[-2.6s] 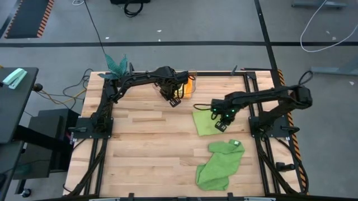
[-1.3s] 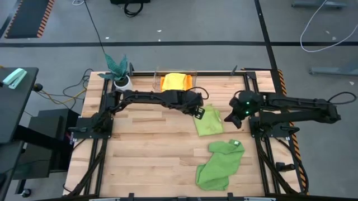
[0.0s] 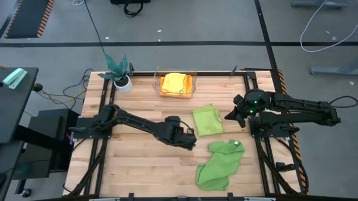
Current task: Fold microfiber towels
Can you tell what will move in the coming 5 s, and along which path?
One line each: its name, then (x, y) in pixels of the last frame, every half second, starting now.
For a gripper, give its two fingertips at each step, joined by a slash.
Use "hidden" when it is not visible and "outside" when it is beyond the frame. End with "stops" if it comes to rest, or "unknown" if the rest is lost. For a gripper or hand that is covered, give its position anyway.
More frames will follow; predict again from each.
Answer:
folded lime green towel: (208, 120) (208, 120) (208, 120) (208, 120) (208, 120) (208, 120) (211, 120) (214, 119) (216, 119) (219, 118) (220, 116)
robot's left gripper: (178, 130)/(179, 130) (170, 104)/(171, 103) (189, 116)/(190, 116) (187, 122)/(190, 121) (192, 121)/(197, 120) (193, 124)/(198, 123) (200, 123)/(205, 122) (198, 124)/(203, 124) (202, 122)/(207, 122) (205, 120)/(209, 120) (208, 119)/(211, 119)

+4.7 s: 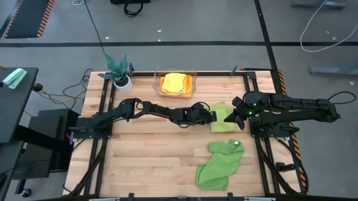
folded lime green towel: (220, 118) (219, 116) (218, 113) (217, 111) (213, 102) (210, 93) (204, 77) (194, 69) (185, 76) (180, 81) (177, 84)
robot's left gripper: (207, 119)/(210, 119) (209, 120)/(211, 119) (210, 119)/(210, 119) (208, 109)/(208, 109) (208, 98)/(208, 98) (208, 89)/(208, 89) (204, 70)/(205, 70) (193, 60)/(193, 60) (179, 74)/(179, 74) (170, 80)/(170, 80) (166, 84)/(167, 85)
robot's right gripper: (224, 121)/(224, 121) (223, 120)/(223, 120) (225, 120)/(225, 120) (227, 117)/(227, 116) (226, 113)/(226, 112) (226, 112)/(226, 111) (224, 111)/(224, 111) stops

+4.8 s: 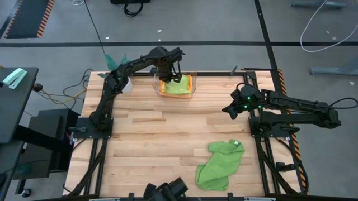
robot's left gripper: (168, 83)/(168, 83) (164, 83)/(166, 83) (165, 81)/(168, 82) (168, 77)/(172, 78) (165, 83)/(167, 84) (167, 83)/(167, 84) (175, 77)/(175, 77) (176, 80)/(177, 81) (177, 78)/(177, 78) (187, 76)/(187, 76) (185, 77)/(186, 77)

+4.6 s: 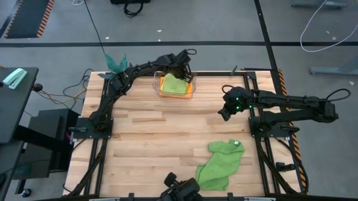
robot's left gripper: (184, 77)/(185, 77) (185, 77)/(186, 77) (189, 77)/(190, 78) (189, 98)/(190, 99) (191, 119)/(191, 120) (194, 128)/(195, 128) (207, 140)/(209, 143) (206, 148)/(210, 150) (206, 148)/(210, 150) (206, 145)/(211, 146) (208, 145)/(212, 147)
robot's right gripper: (218, 112)/(218, 112) (218, 113)/(218, 113) (218, 113)/(219, 113) (222, 120)/(222, 120) (237, 121)/(237, 121) stops

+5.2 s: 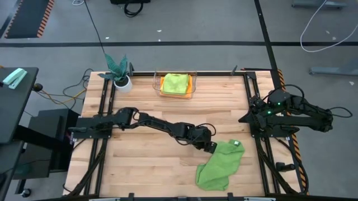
green towel with tag: (220, 165) (220, 165) (220, 165) (219, 164) (211, 152) (204, 142) (203, 142) (203, 142) (202, 144) (200, 146) (199, 147)
robot's left gripper: (207, 148)/(212, 150) (211, 150)/(214, 151) (215, 150)/(215, 150) (218, 139)/(218, 139) (214, 127)/(214, 127) (212, 109)/(212, 109) (210, 119)/(210, 119) (206, 137)/(206, 137) (195, 149)/(195, 149) (187, 158)/(187, 158) (183, 164)/(183, 164)
robot's right gripper: (238, 121)/(238, 121) (238, 121)/(238, 121) (238, 121)/(238, 121) (241, 125)/(241, 125) (241, 125)/(241, 125) (233, 122)/(233, 122) (224, 117)/(224, 117) (215, 122)/(215, 119) (213, 130)/(211, 126) (203, 135)/(201, 131) (201, 140)/(199, 136)

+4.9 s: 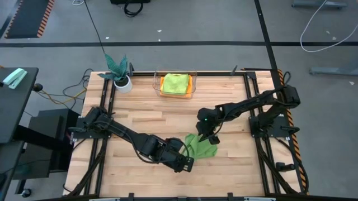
green towel with tag: (199, 147) (199, 147) (199, 148) (200, 149) (201, 153) (204, 157) (205, 158) (205, 159) stops
robot's left gripper: (184, 163)/(184, 163) (181, 163)/(181, 163) (179, 165)/(179, 165) (179, 169)/(179, 169) (178, 168)/(178, 168) (180, 160)/(180, 161) stops
robot's right gripper: (201, 139)/(199, 135) (203, 140)/(201, 137) (202, 135)/(201, 134) (201, 139)/(199, 135) (206, 149)/(204, 145) (212, 159)/(209, 155) (205, 156)/(203, 152) (204, 154)/(201, 150) (206, 156)/(203, 152) (211, 159)/(210, 157) (210, 158)/(209, 157)

